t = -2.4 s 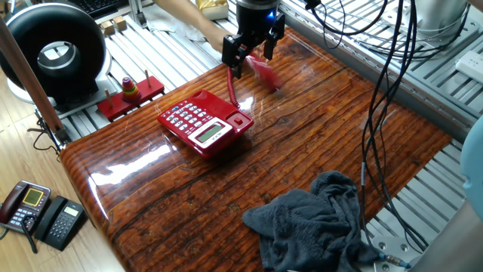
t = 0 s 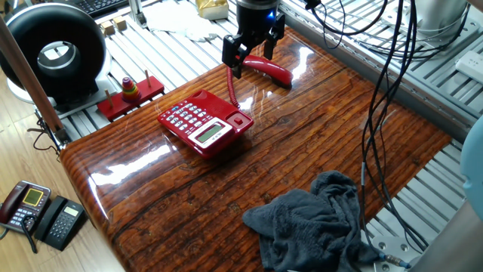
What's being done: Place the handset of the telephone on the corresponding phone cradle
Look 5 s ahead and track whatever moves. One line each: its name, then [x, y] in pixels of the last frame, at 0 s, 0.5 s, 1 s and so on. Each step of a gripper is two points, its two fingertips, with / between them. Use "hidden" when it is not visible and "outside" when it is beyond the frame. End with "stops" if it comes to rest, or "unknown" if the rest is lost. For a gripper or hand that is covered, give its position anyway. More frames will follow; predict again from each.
gripper: [238, 75]/[267, 59] [238, 75]/[267, 59] [238, 75]/[267, 59] [259, 73]/[259, 73] [266, 77]/[266, 76] [260, 79]/[260, 79] [251, 75]/[251, 75] [257, 80]/[258, 80] [261, 83]/[262, 83] [267, 84]/[268, 84] [275, 86]/[275, 86]

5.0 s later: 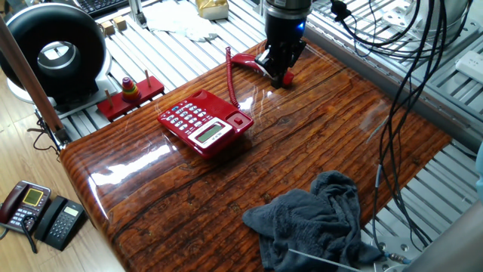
gripper: [275, 86]/[276, 86] [277, 87]/[277, 87] [277, 88]/[278, 87] [278, 87]/[278, 87] [279, 87]/[279, 87] [280, 87]/[280, 86] [282, 88]/[282, 88] [285, 87]/[286, 86] [288, 84]/[290, 83] [293, 83]/[295, 81] [295, 90]/[298, 88]

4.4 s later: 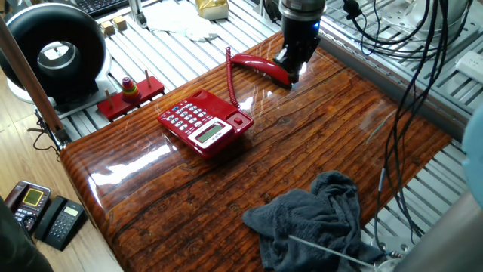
gripper: [292, 82]/[294, 80] [295, 87]/[297, 86] [296, 91]/[299, 89] [299, 92]/[302, 90] [292, 93]/[295, 91] [289, 90]/[293, 87] [294, 81]/[299, 78] [288, 74]/[293, 69] [279, 72]/[286, 64] [276, 72]/[283, 62] [273, 71]/[278, 60]

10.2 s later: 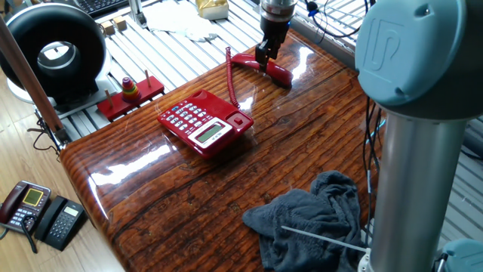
red telephone handset: [263, 68] [263, 68] [263, 68] [263, 68] [264, 67] [265, 66] [261, 66] [258, 65] [256, 64] [252, 64] [248, 65]
gripper: [262, 69]/[272, 59] [260, 70]/[270, 60] [259, 72]/[268, 63] [260, 72]/[268, 64] [260, 70]/[268, 63] [259, 69]/[269, 63] [255, 68]/[265, 63] [249, 69]/[259, 64] [250, 68]/[260, 62] [248, 64]/[257, 58] [246, 66]/[255, 60]

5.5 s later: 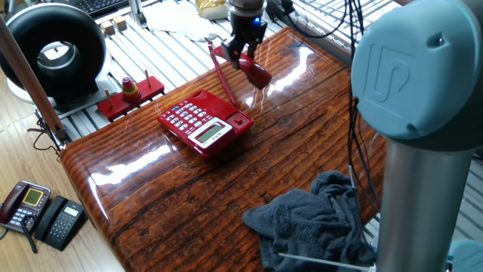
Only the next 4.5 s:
red telephone handset: [244, 65] [234, 70] [225, 74] [220, 78] [220, 81] [220, 85] [218, 90] [219, 94] [220, 97] [220, 100]
gripper: [236, 67]/[246, 61] [224, 70]/[235, 65] [215, 75]/[226, 71] [212, 78]/[223, 73] [212, 82]/[223, 77] [212, 86]/[223, 81] [211, 91]/[221, 87] [212, 95]/[222, 91] [213, 97]/[223, 93] [213, 101]/[223, 97]

